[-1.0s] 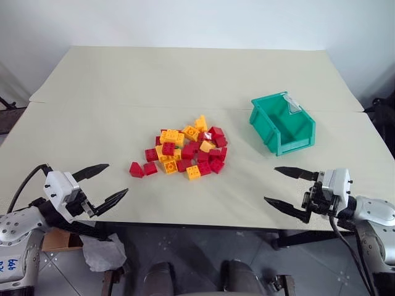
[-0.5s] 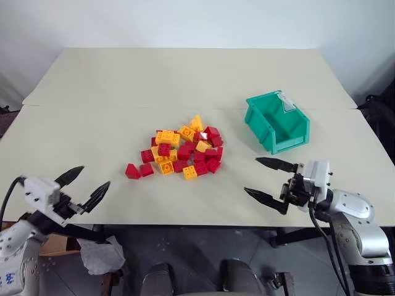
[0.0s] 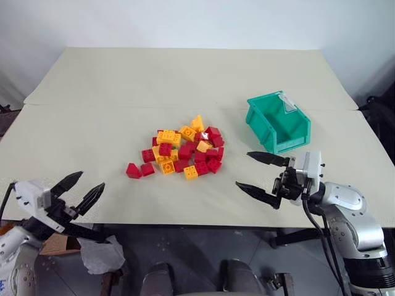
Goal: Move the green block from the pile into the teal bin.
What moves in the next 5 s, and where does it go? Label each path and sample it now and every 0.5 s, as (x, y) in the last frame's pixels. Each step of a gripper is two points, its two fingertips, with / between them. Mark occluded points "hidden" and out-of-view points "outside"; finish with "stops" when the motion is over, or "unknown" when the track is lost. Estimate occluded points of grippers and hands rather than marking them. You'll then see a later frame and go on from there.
green block: hidden hidden hidden (173, 142) (172, 142) (172, 142) (174, 142) (173, 141) (175, 142) (178, 143) (181, 145)
long yellow block: (169, 138) (172, 138) (169, 120) (166, 102) (164, 99) (165, 99) (167, 99) (166, 99) (166, 99) (168, 98) (169, 98)
small red block: (165, 149) (168, 149) (164, 134) (161, 119) (159, 117) (158, 117) (161, 117) (160, 117) (160, 117) (162, 116) (163, 116)
sloped red block: (133, 171) hidden hidden (130, 186) (130, 189) (129, 188) (132, 188) (130, 188) (130, 188) (132, 187) (133, 186)
square yellow block: (167, 166) (170, 166) (174, 172) (178, 178) (180, 182) (180, 182) (182, 182) stops
yellow block: (159, 154) (162, 154) (165, 160) (167, 167) (170, 170) (171, 169) (173, 169) stops
long red block: (168, 134) (170, 134) (171, 134) (171, 134) (170, 134) (170, 134) (172, 133) (171, 131) (170, 129) (172, 129) (174, 129)
left gripper: (83, 171)/(105, 183) (175, 162)/(178, 165) (168, 161)/(171, 164) (162, 160)/(164, 163) (144, 156)/(149, 162) (115, 152)/(127, 165) (128, 152)/(144, 167) (159, 140)/(168, 152) (172, 135)/(179, 144) (173, 134)/(178, 141) (173, 133)/(177, 138)
right gripper: (246, 154)/(235, 182) (260, 155)/(247, 183) (260, 152)/(245, 180) (260, 149)/(244, 177) (259, 147)/(242, 175) (257, 145)/(242, 173) (256, 147)/(240, 173) (256, 147)/(240, 174) stops

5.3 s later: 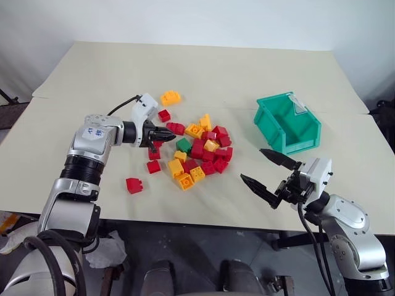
green block: (183, 146) (184, 146) (186, 142) (206, 134) (245, 161) (263, 181) (264, 180) (266, 176) (272, 158) (284, 133) (285, 129)
small yellow block: (180, 157) (180, 156) (177, 150) (179, 146) (179, 145) (177, 145) (177, 145) (178, 146) (176, 146) (174, 146) (172, 146)
left gripper: (173, 133)/(176, 136) (180, 138)/(187, 151) (182, 137)/(189, 150) (202, 126)/(203, 141) (246, 148)/(242, 166) (235, 162)/(234, 183) (183, 156)/(188, 181) (155, 155)/(164, 183) (165, 150)/(173, 179) (168, 144)/(179, 171) (157, 144)/(171, 169)
right gripper: (259, 150)/(240, 175) (261, 149)/(241, 173) (262, 149)/(242, 173) (277, 153)/(255, 176) (303, 168)/(276, 188) (301, 173)/(276, 192) (281, 169)/(263, 190) (269, 163)/(256, 183) (279, 151)/(268, 166) (293, 125)/(278, 137) (303, 117)/(285, 135)

